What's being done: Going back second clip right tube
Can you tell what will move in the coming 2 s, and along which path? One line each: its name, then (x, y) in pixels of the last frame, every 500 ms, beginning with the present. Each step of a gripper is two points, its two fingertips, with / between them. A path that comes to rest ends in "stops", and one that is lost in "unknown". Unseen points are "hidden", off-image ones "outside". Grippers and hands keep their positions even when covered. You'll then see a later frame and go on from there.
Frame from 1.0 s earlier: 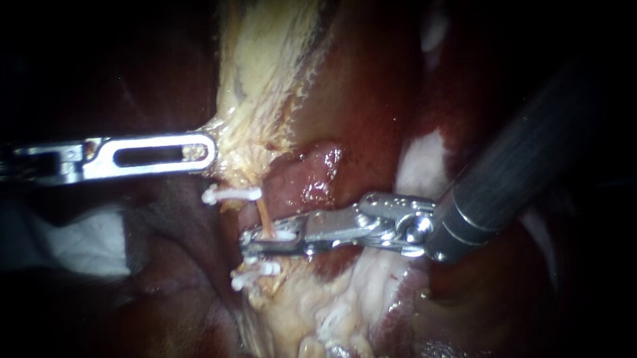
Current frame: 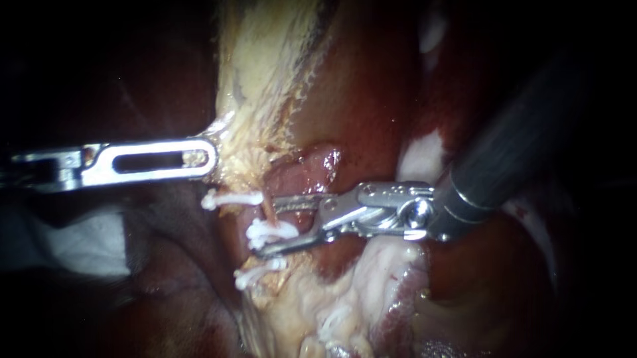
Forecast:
yellowish gallbladder with tube: (264, 91) (263, 92) (263, 92) (268, 92) (287, 89)
white surgical clip: (232, 199) (231, 201) (232, 202) (244, 201) (284, 198)
white surgical clip: (272, 230) (272, 232) (272, 233) (278, 232) (299, 227)
white surgical clip: (272, 241) (273, 244) (274, 245) (280, 244) (298, 240)
white surgical clip: (260, 272) (260, 273) (260, 273) (264, 272) (278, 268)
left gripper: (217, 157)/(214, 161) (215, 160)/(212, 164) (215, 160)/(212, 164) (228, 161)/(225, 165) (271, 163)/(267, 167)
right gripper: (267, 203)/(255, 254) (292, 203)/(289, 254) (348, 191)/(352, 251) (384, 184)/(389, 245) (385, 187)/(390, 249)

